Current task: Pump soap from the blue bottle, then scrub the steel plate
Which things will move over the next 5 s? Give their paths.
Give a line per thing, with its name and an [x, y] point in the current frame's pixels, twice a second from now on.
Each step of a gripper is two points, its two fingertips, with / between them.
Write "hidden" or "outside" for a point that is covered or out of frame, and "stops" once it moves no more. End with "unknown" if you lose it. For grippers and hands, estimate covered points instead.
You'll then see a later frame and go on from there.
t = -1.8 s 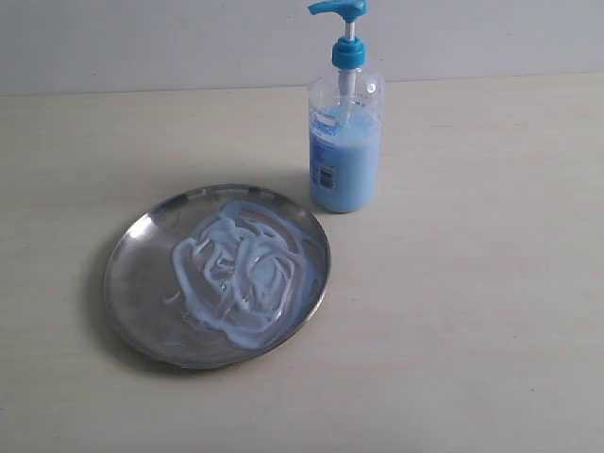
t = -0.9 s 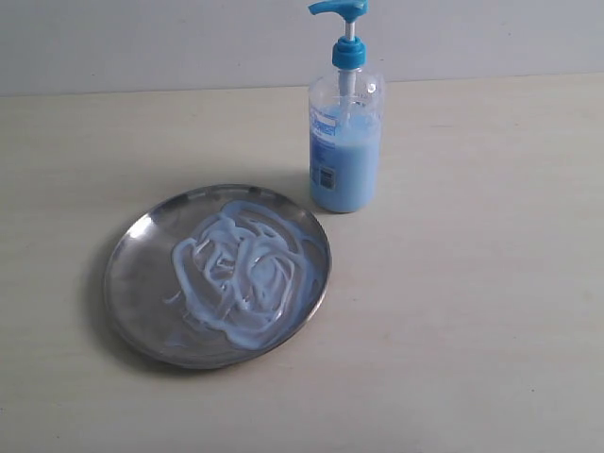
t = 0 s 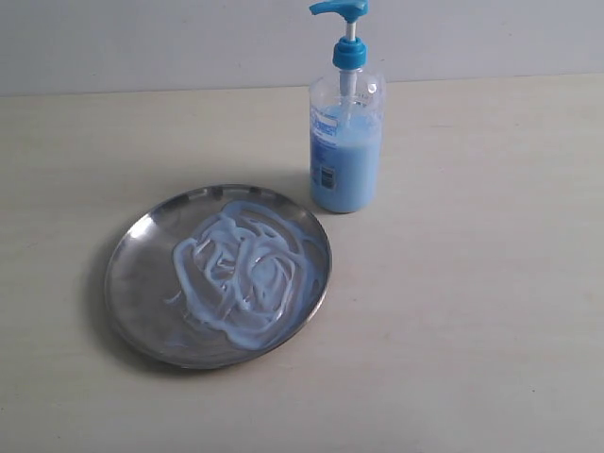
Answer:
robot's right gripper: outside outside outside outside outside outside outside outside outside [587, 131]/[587, 131] [505, 180]/[533, 174]

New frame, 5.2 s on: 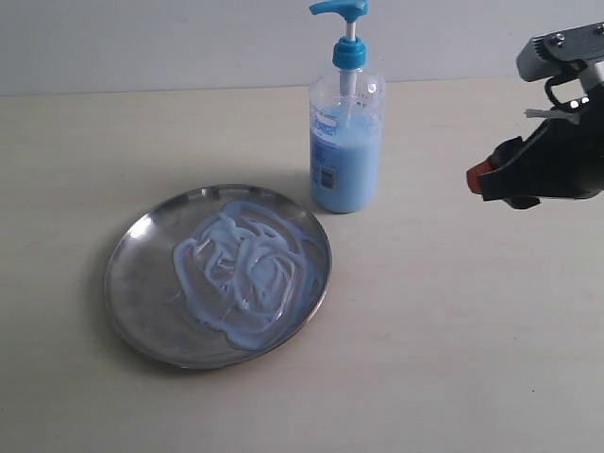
blue soap pump bottle: [346, 127] [346, 127] [346, 127] [346, 127] [346, 127] [346, 127] [346, 127] [346, 127] [346, 125] [352, 123] [358, 111]
robot's right gripper: [472, 186]/[520, 171] [491, 206]/[549, 183] [441, 178]/[511, 144] [392, 183]/[462, 147] [365, 185]/[430, 155] [338, 180]/[406, 149] [318, 158]/[384, 133] [305, 146]/[368, 124] [302, 133]/[361, 116] [306, 131]/[361, 115] [315, 101]/[374, 78]

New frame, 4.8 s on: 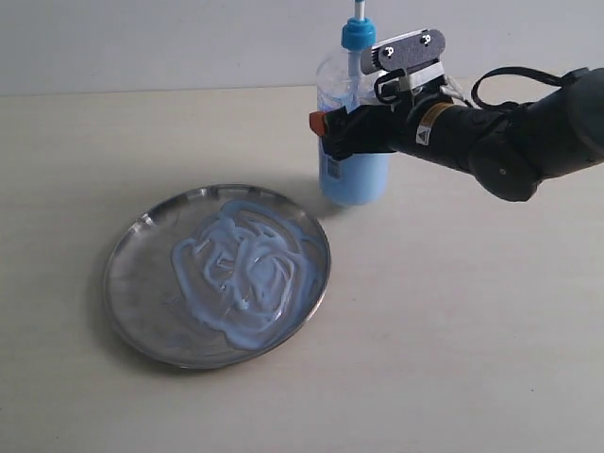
blue soap pump bottle: [355, 114] [363, 106] [386, 151] [374, 165] [362, 171] [354, 177] [348, 183] [341, 185] stops
robot's right gripper: [312, 121]/[369, 102] [330, 95]/[393, 61] [336, 158]/[404, 121] [318, 186]/[382, 139] [318, 186]/[381, 139] [308, 193]/[370, 150] [304, 198]/[365, 157] [298, 200]/[355, 153] stops

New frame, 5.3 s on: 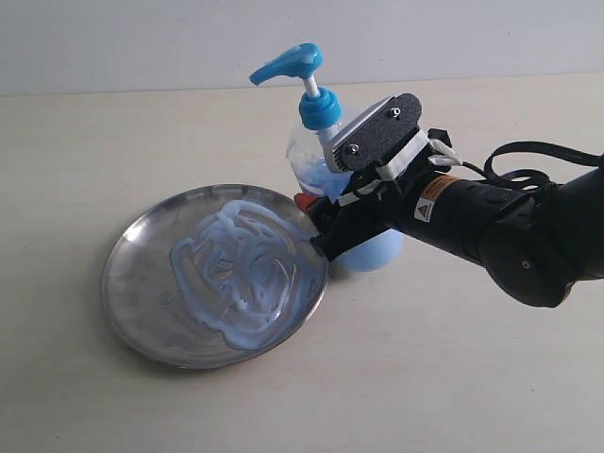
robot's left gripper: outside outside [9, 68]/[10, 68] [149, 3]/[150, 2] outside [315, 14]/[316, 14] [311, 19]/[312, 19] [316, 44]/[317, 44] [318, 56]/[319, 56] [320, 95]/[321, 95] outside

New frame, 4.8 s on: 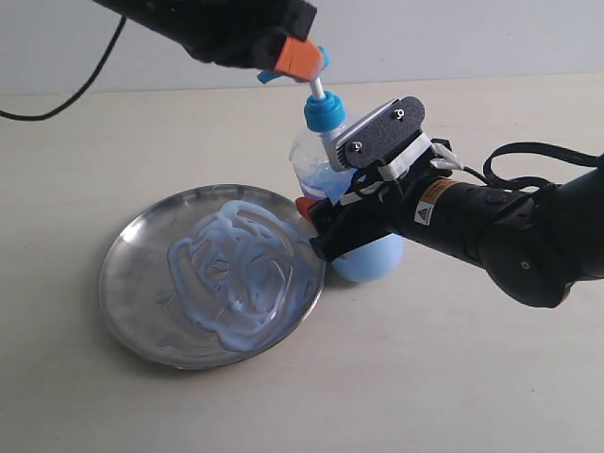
blue soap pump bottle: [343, 190] [343, 190] [345, 190] [345, 190] [346, 190] [347, 190] [347, 190] [346, 190] [345, 190] [353, 175] [371, 166]
robot's left gripper: [318, 66]/[319, 66] [317, 35]/[317, 35] [325, 47]/[326, 47] [325, 49]/[326, 49] [328, 61]/[328, 61] [332, 70]/[333, 70] [328, 82]/[329, 82] [327, 82]/[328, 82] [315, 15]/[316, 15] outside outside
robot's right gripper: [298, 203]/[358, 159] [298, 204]/[357, 159] [299, 203]/[358, 159] [299, 203]/[358, 159] [299, 203]/[359, 160] [300, 202]/[360, 159] [300, 203]/[359, 159] [299, 203]/[359, 159] [299, 203]/[358, 159] [301, 191]/[364, 153] [321, 170]/[391, 146]

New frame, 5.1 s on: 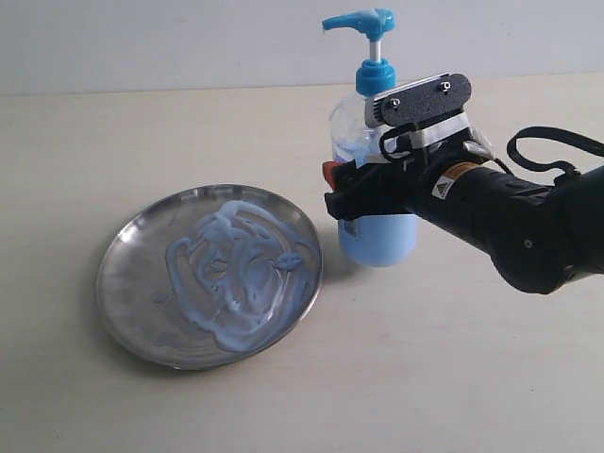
blue soap pump bottle: [375, 164] [381, 176] [394, 177] [401, 179] [401, 179] [401, 179] [407, 182] [396, 189] stops
robot's right gripper: [325, 169]/[395, 145] [333, 175]/[404, 154] [352, 176]/[425, 158] [352, 177]/[425, 158] [348, 182]/[428, 161] [352, 174]/[434, 156] [369, 169]/[457, 151] [361, 198]/[439, 180] [355, 225]/[429, 200] [452, 304]/[520, 243] [531, 268]/[550, 248]

